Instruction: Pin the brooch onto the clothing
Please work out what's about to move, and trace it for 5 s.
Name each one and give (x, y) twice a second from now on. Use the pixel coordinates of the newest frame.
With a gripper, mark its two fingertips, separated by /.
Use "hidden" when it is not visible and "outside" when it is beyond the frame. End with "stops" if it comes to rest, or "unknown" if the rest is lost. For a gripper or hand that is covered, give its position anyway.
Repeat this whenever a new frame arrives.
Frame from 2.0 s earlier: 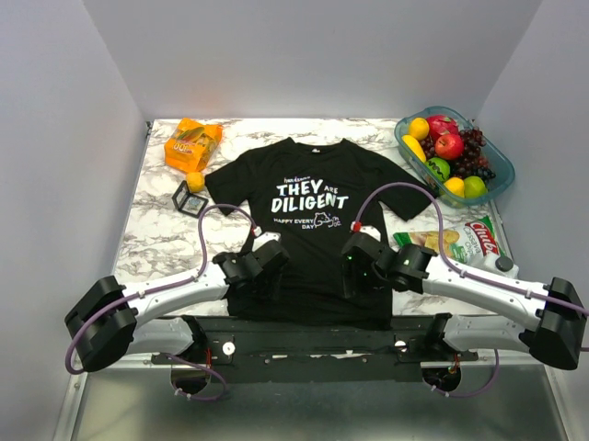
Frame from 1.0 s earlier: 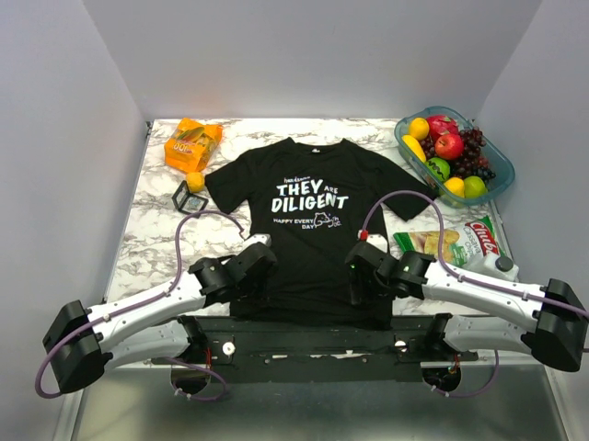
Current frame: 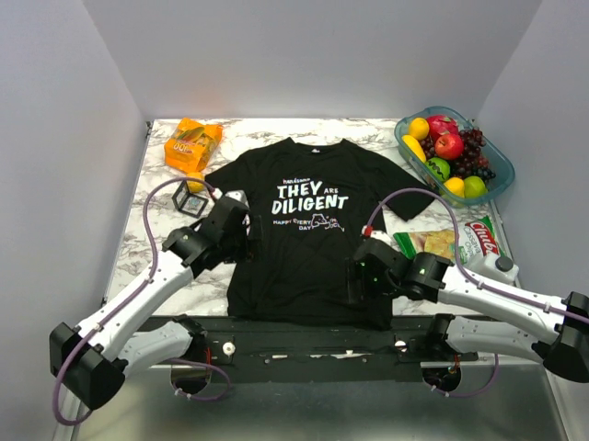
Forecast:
robot's left gripper: (234, 255)/(265, 253) (205, 202)/(236, 200) (197, 183)/(222, 184) (191, 191)/(208, 193) (192, 199)/(203, 201) (192, 200)/(200, 202) (194, 200)/(202, 202) (194, 201)/(198, 202) (191, 200)/(192, 200) (189, 196)/(189, 196) (210, 185)/(210, 185)
robot's right gripper: (345, 295)/(370, 293) (363, 262)/(388, 264) (374, 240)/(398, 243) (373, 245)/(397, 248) (372, 247)/(395, 249) (372, 249)/(394, 252) stops

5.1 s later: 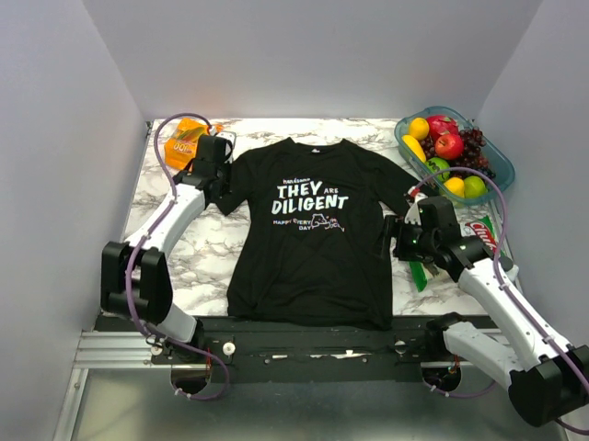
gold leaf brooch: hidden (319, 232) (335, 257) (338, 266) (337, 266) stops
robot's left gripper: (221, 186)/(221, 186) (319, 224)/(319, 224) (338, 251)/(338, 251) (339, 257)/(339, 257) (339, 257)/(339, 257) (339, 257)/(339, 257) (339, 256)/(339, 256) (339, 258)/(339, 258) stops
robot's right gripper: (371, 249)/(391, 251) (348, 245)/(364, 240) (349, 252)/(362, 243) (337, 263)/(348, 254) (335, 262)/(343, 256) (336, 261)/(341, 257) (335, 261)/(340, 257) (343, 254)/(358, 244) (344, 258)/(353, 252) (341, 265)/(346, 260) (342, 264)/(342, 264)

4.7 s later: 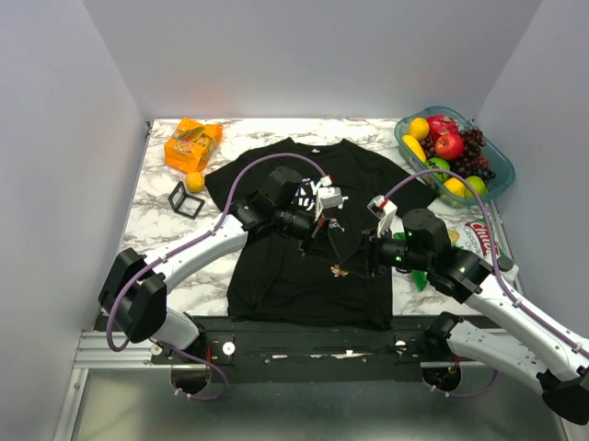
gold leaf brooch: (340, 270) (340, 270) (340, 270) (338, 260) (333, 238) (331, 228) stops
robot's left gripper: (341, 261)/(341, 261) (340, 262)/(340, 262) (340, 256)/(341, 261) (323, 222)/(334, 241) (314, 223)/(325, 236) (325, 223)/(328, 233) (332, 234)/(333, 241) (334, 238)/(334, 241) (337, 236)/(337, 238) stops
robot's right gripper: (340, 265)/(345, 261) (342, 264)/(342, 264) (341, 264)/(341, 264) (343, 259)/(343, 259) (338, 229)/(338, 229) (335, 224)/(335, 224) (336, 223)/(336, 223) stops

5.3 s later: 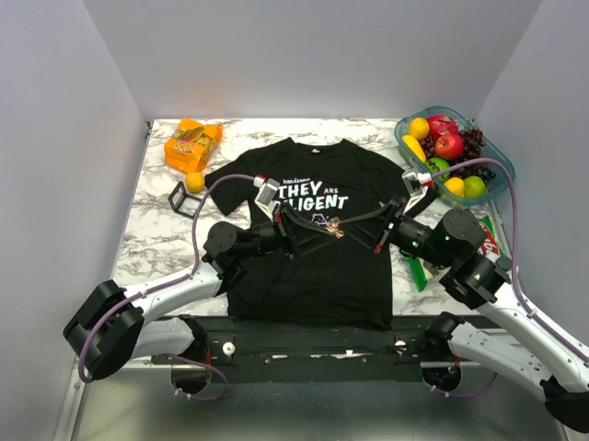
gold leaf brooch: (335, 228) (331, 230) (319, 225) (305, 203) hidden hidden hidden hidden hidden hidden hidden
robot's left gripper: (336, 234)/(336, 235) (332, 239)/(332, 239) (318, 233)/(318, 233) (301, 210)/(301, 210) (315, 199)/(315, 199) (314, 194)/(314, 194) (312, 198)/(312, 198) (309, 203)/(309, 203) (312, 209)/(312, 209) (315, 213)/(315, 213) (318, 213)/(318, 213)
robot's right gripper: (340, 222)/(340, 222) (339, 228)/(339, 228) (339, 231)/(353, 224) (351, 218)/(371, 216) (351, 199)/(368, 200) (343, 204)/(358, 204) (330, 207)/(341, 208) (329, 209)/(334, 210) stops

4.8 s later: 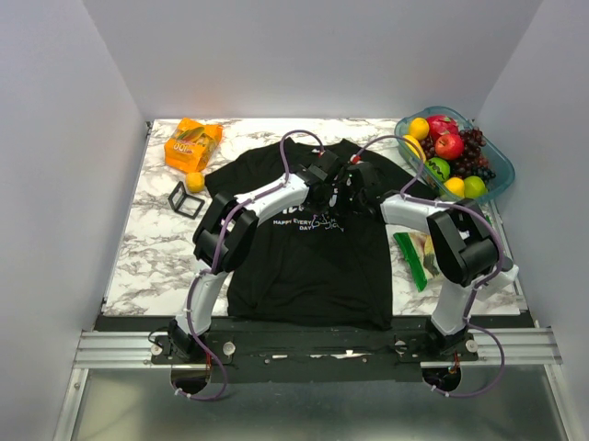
robot's left gripper: (318, 213)/(318, 213) (319, 214)/(319, 214) (319, 214)/(319, 214) (321, 213)/(321, 213) (322, 213)/(322, 213) (323, 216)/(323, 216) (323, 217)/(323, 217) (329, 214)/(329, 214) (331, 214)/(331, 214) (331, 214)/(331, 214) (331, 221)/(331, 221)
robot's right gripper: (332, 211)/(332, 211) (332, 208)/(332, 208) (330, 208)/(330, 208) (327, 208)/(327, 208) (325, 212)/(325, 212) (327, 211)/(327, 211) (332, 208)/(348, 210) (338, 217)/(354, 220) (337, 217)/(351, 219) (345, 213)/(362, 217) (348, 212)/(362, 215)

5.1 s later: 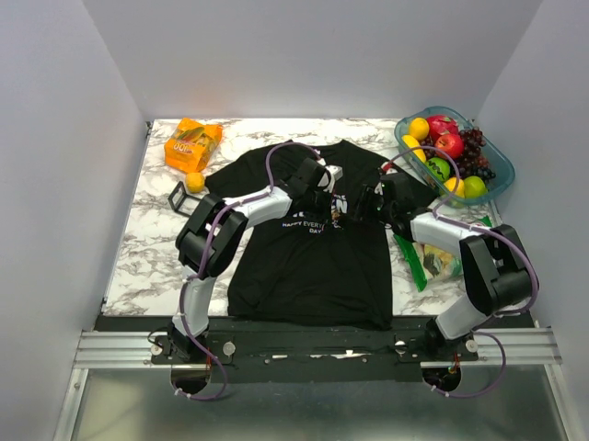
robot's right gripper: (348, 213)/(360, 216) (342, 208)/(351, 210) (339, 211)/(346, 212) (340, 211)/(340, 211) (340, 211)/(342, 211) (341, 211)/(341, 211) (342, 211)/(342, 211) (339, 202)/(353, 203) (341, 214)/(352, 216) (344, 214)/(354, 218) (341, 213)/(349, 216)

